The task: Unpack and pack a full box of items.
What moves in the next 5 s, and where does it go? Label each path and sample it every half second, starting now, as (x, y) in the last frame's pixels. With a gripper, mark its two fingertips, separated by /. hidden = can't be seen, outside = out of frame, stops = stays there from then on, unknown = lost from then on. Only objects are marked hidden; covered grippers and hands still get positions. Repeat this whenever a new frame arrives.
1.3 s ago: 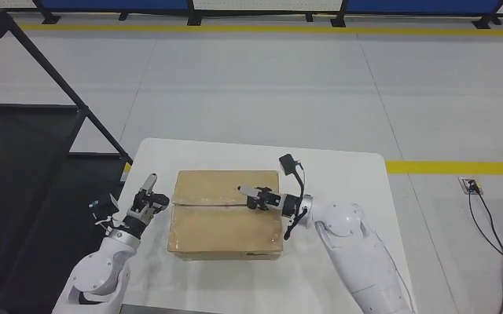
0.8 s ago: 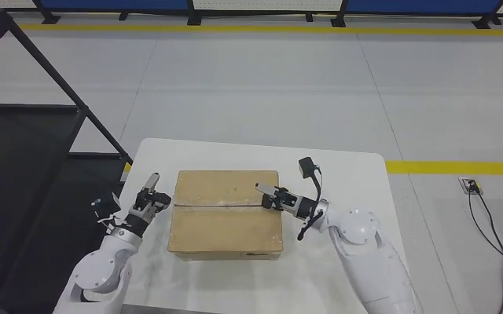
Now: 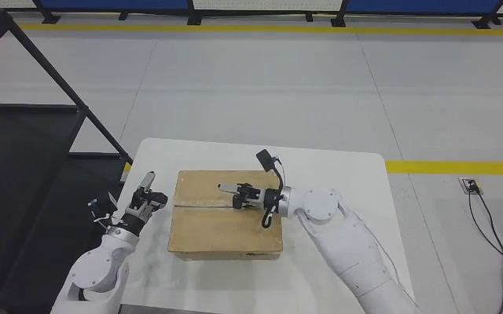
brown cardboard box: (226, 214) (226, 214) (229, 215) (231, 215) (234, 216) stops
robot's left gripper: (161, 196)/(151, 172) (166, 200)/(158, 175) (174, 205)/(167, 181) (177, 206)/(170, 183) (175, 207)/(169, 184) (174, 204)/(166, 180) (174, 203)/(167, 179) (175, 203)/(168, 178) (176, 202)/(169, 177) (178, 200)/(173, 176) (180, 199)/(176, 175)
robot's right gripper: (220, 185)/(235, 198) (194, 190)/(214, 202) (182, 188)/(202, 200) (172, 200)/(192, 210) (176, 194)/(196, 205) (185, 195)/(205, 206) (195, 195)/(215, 205) (211, 193)/(230, 205) (228, 191)/(244, 205) (251, 189)/(261, 204) (277, 188)/(279, 204)

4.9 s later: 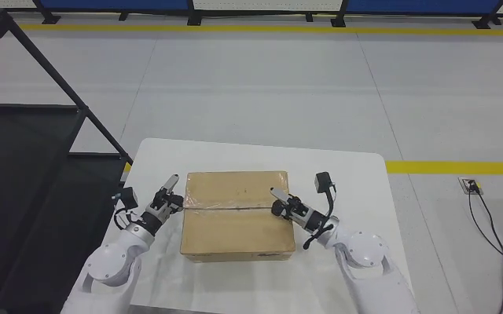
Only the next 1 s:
robot's left gripper: (180, 199)/(176, 175) (179, 198)/(175, 174) (165, 190)/(157, 164)
robot's right gripper: (272, 188)/(275, 204) (296, 189)/(291, 205) (324, 194)/(312, 202)

